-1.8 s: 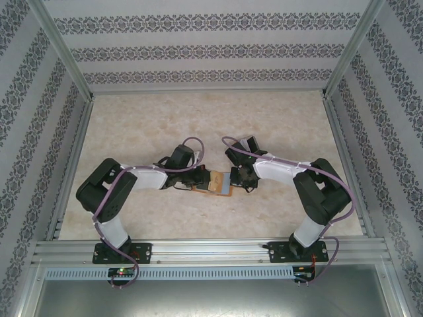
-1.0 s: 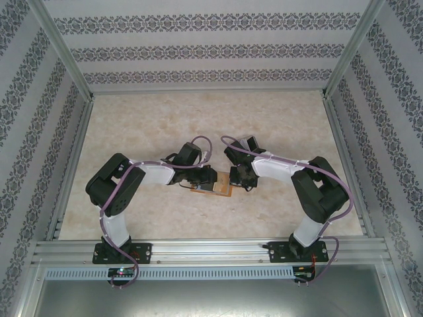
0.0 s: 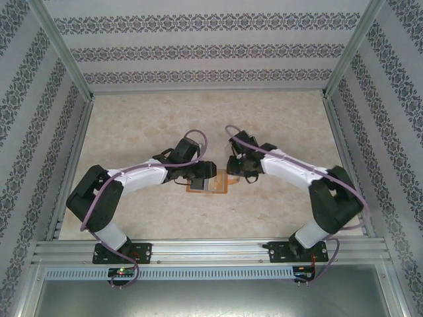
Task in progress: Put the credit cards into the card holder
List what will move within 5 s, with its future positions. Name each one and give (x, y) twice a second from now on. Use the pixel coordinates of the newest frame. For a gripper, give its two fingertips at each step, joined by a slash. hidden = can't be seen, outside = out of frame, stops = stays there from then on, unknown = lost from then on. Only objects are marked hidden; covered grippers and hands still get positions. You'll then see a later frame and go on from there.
white patterned credit card: hidden (246, 152) (246, 152) (245, 152) (246, 151) (248, 150) (250, 150) (250, 149) (241, 139) (231, 135) (230, 136)
robot's left gripper: (203, 174)/(215, 172) (214, 154)/(226, 150) (220, 155)/(232, 150) (220, 160)/(230, 155) (220, 160)/(230, 156) (220, 160)/(229, 156) (220, 160)/(229, 156) (217, 161)/(227, 157) (214, 147)/(224, 139) (226, 133)/(228, 130) (227, 127)/(227, 126)
robot's right gripper: (231, 170)/(238, 171) (242, 144)/(248, 144) (244, 147)/(251, 147) (244, 148)/(251, 147) (246, 147)/(253, 145) (248, 146)/(253, 144) (250, 143)/(252, 143) (248, 142)/(248, 142) (245, 139)/(245, 139) (237, 134)/(237, 134) (236, 130)/(237, 132)

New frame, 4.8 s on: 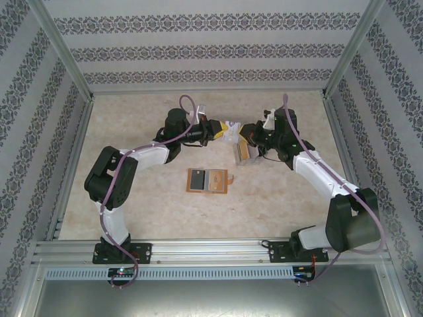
white patterned credit card: (231, 132) (228, 143) (220, 160) (224, 171) (226, 179) (224, 179) (220, 171) (215, 170) (216, 173) (214, 175) (211, 176)
robot's left gripper: (227, 128)/(227, 128) (227, 125)/(227, 125) (196, 158)/(207, 151) (183, 178)/(196, 173) (185, 181)/(195, 177) (186, 182)/(193, 179) (187, 181)/(192, 180) (188, 181)/(193, 179) (182, 178)/(190, 175) (186, 181)/(193, 179) (187, 181)/(192, 179)
robot's right gripper: (238, 132)/(238, 132) (234, 129)/(234, 129) (222, 160)/(222, 160) (227, 175)/(228, 175) (229, 176)/(229, 176) (226, 176)/(226, 176) (221, 170)/(221, 170) (213, 170)/(213, 170) (220, 169)/(220, 169) (212, 177)/(212, 177) (211, 178)/(211, 178)

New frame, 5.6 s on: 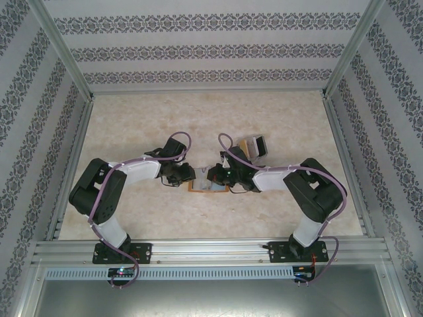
robot's left gripper: (189, 180)/(194, 179) (190, 181)/(194, 179) (190, 181)/(195, 179) (187, 180)/(195, 177) (186, 167)/(200, 163) (201, 164)/(214, 159) stops
robot's right gripper: (207, 177)/(208, 177) (203, 178)/(207, 180) (210, 181)/(212, 181) (207, 179)/(211, 181) (237, 141)/(245, 142) (240, 150)/(249, 149) (242, 151)/(250, 150) (245, 150)/(251, 148) (246, 149)/(251, 147) (247, 148)/(250, 147) (249, 146)/(249, 146)

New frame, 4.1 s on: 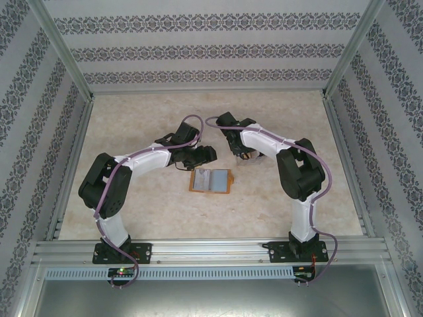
gold card with black stripe: (244, 151) (243, 149) (242, 148) (241, 147) (235, 145) (230, 143) (226, 142) (224, 144) (209, 165) (206, 175) (209, 178)
robot's left gripper: (202, 164)/(215, 159) (202, 164)/(215, 159) (202, 164)/(215, 159) (209, 157)/(218, 148) (218, 148)/(223, 139) (221, 143)/(224, 136) (222, 142)/(224, 137) (220, 142)/(220, 142) (204, 164)/(204, 163) (203, 173)/(203, 173) (206, 176)/(206, 176)
robot's right gripper: (246, 149)/(251, 147) (248, 148)/(250, 147) (248, 146)/(248, 146) (242, 147)/(243, 147) (235, 143)/(236, 143) (231, 142)/(231, 142) (232, 143)/(232, 143) (231, 146)/(234, 148) (224, 169)/(236, 172) (226, 178)/(239, 179) (230, 179)/(236, 180)

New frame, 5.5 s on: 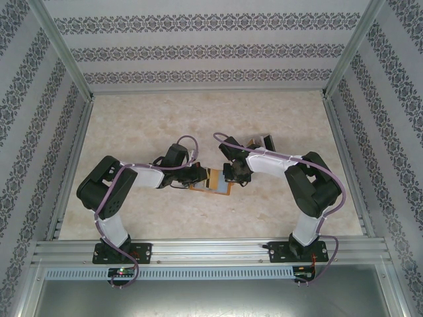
robot's left gripper: (208, 177)/(208, 177) (205, 177)/(205, 177) (206, 176)/(206, 176) (210, 177)/(210, 177) (213, 179)/(215, 179) (209, 180)/(214, 180) (207, 182)/(213, 181) (209, 185)/(213, 184) (209, 184)/(216, 183) (190, 168)/(206, 164) (182, 173)/(199, 169)

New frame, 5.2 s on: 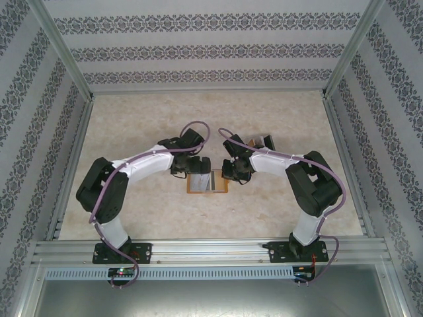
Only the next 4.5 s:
robot's left gripper: (183, 170)/(205, 170) (184, 179)/(206, 183) (184, 180)/(206, 183) (184, 180)/(204, 179) (182, 175)/(204, 172) (182, 170)/(204, 167) (179, 176)/(197, 174) (175, 175)/(198, 171) (185, 184)/(202, 179) (188, 184)/(202, 179)

